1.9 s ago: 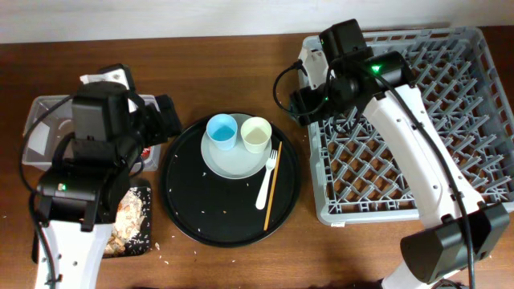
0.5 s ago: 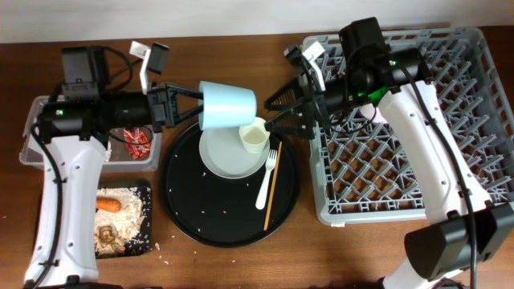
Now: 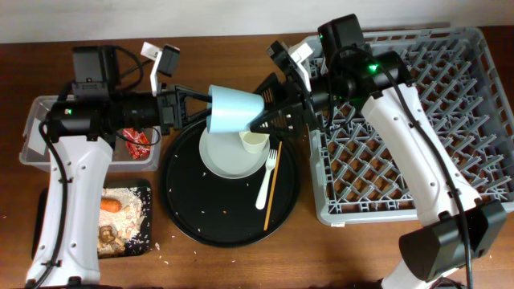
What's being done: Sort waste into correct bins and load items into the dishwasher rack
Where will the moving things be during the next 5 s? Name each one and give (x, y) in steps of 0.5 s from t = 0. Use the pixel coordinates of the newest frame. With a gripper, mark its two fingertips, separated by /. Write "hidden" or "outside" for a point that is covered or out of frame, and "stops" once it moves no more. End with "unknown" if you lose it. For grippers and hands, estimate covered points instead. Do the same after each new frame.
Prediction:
light blue cup: (235, 109) (234, 109) (305, 86) (345, 106) (335, 116) stops
cream cup: (255, 134) (255, 134) (255, 134) (255, 134) (255, 134) (255, 134) (234, 119) (256, 110) (262, 111) (277, 118) (308, 131)
robot's left gripper: (221, 103)/(221, 103) (222, 104)/(230, 109) (192, 106)/(209, 109) (192, 110)/(209, 113) (192, 112)/(208, 114) (204, 120)/(224, 121) (236, 132)/(236, 132) (243, 108)/(243, 108) (255, 110)/(255, 110) (253, 109)/(254, 110) (221, 113)/(234, 112)
robot's right gripper: (252, 128)/(243, 108) (249, 121)/(245, 109) (313, 97)/(326, 94) (338, 109)/(355, 106) (330, 116)/(350, 112) (324, 106)/(363, 100) (324, 109)/(363, 103) (282, 129)/(285, 110) (271, 131)/(268, 105) (276, 124)/(275, 111) (325, 110)/(333, 105)

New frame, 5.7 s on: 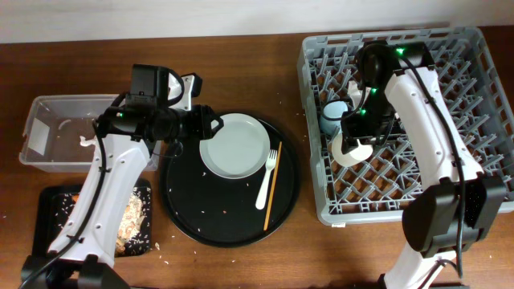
cream cup: (351, 149) (338, 150) stops
white plastic fork: (267, 179) (267, 179) (267, 179) (267, 179) (267, 179) (267, 179) (267, 179) (267, 179) (266, 180) (285, 165) (346, 143)
pale grey plate: (234, 146) (234, 146) (234, 146) (234, 146) (234, 146) (232, 146) (224, 146) stops
robot's left gripper: (207, 125)/(222, 123) (205, 126)/(224, 123) (166, 131)/(199, 126) (131, 130)/(171, 120) stops
robot's right gripper: (347, 151)/(367, 150) (339, 152)/(369, 149) (284, 141)/(312, 135) (270, 179)/(279, 179) (270, 167)/(272, 167) (264, 164)/(268, 165) (261, 170)/(269, 171) (259, 180)/(268, 181) (265, 182)/(267, 182) (277, 164)/(278, 164) (357, 143)/(357, 143)

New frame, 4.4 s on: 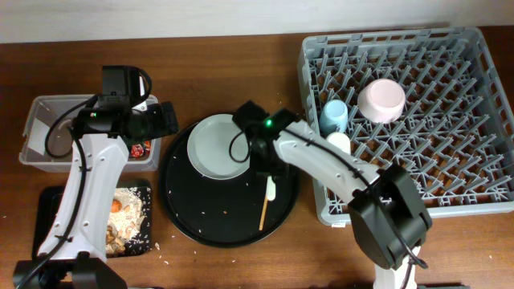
white plastic fork: (270, 170) (346, 143) hidden hidden hidden hidden hidden hidden hidden hidden hidden
wooden chopstick: (267, 185) (267, 185) (267, 185) (267, 185) (267, 185) (268, 185) (268, 186) (352, 158) (380, 148) (371, 152) (362, 155)
robot's right gripper: (271, 173)/(272, 173) (343, 145)/(343, 145) (377, 141)/(377, 141) (344, 116)/(351, 116) (258, 176)/(276, 177) (269, 180)/(269, 180) (267, 180)/(267, 180) (392, 125)/(392, 125) (372, 129)/(373, 129) (448, 78)/(468, 81) outside

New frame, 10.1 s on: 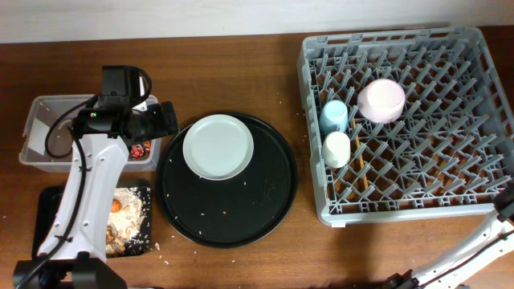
white plastic fork: hidden hidden (379, 116) (378, 130) (371, 151) hidden (371, 151) stops
pale grey plate: (218, 147) (218, 147) (218, 147) (218, 147) (218, 147) (218, 147) (219, 150) (241, 153) (347, 135) (411, 126) (410, 135)
robot's right gripper: outside (416, 65)/(416, 65) (376, 117)/(376, 117) (376, 120)/(376, 120) (350, 83)/(372, 82) (224, 128)/(254, 114) (244, 144)/(255, 139) (250, 127)/(250, 127) (430, 82)/(431, 82) (450, 108)/(450, 108) (447, 107)/(447, 107)

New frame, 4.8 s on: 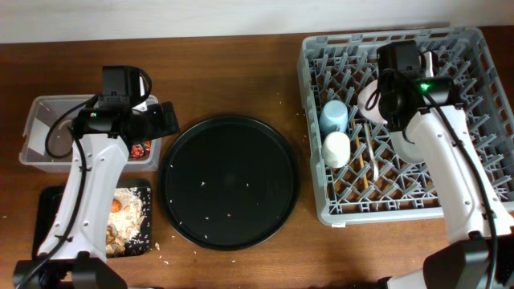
pale grey plate: (413, 129) (406, 144) (407, 149) (409, 152) stops
robot's left gripper: (131, 130)/(171, 120) (131, 130)/(171, 120) (131, 130)/(171, 120) (131, 130)/(171, 120) (131, 130)/(171, 120) (131, 130)/(171, 120) (131, 130)/(171, 120) (131, 130)/(171, 120) (131, 130)/(171, 120) (63, 156)/(121, 141) (104, 192)/(150, 182)
robot's right gripper: (451, 105)/(452, 105) (427, 112)/(438, 108) (355, 99)/(399, 89) (348, 100)/(391, 90) (443, 208)/outside (387, 163)/(430, 159) (354, 178)/(396, 170) (362, 175)/(404, 173) stops

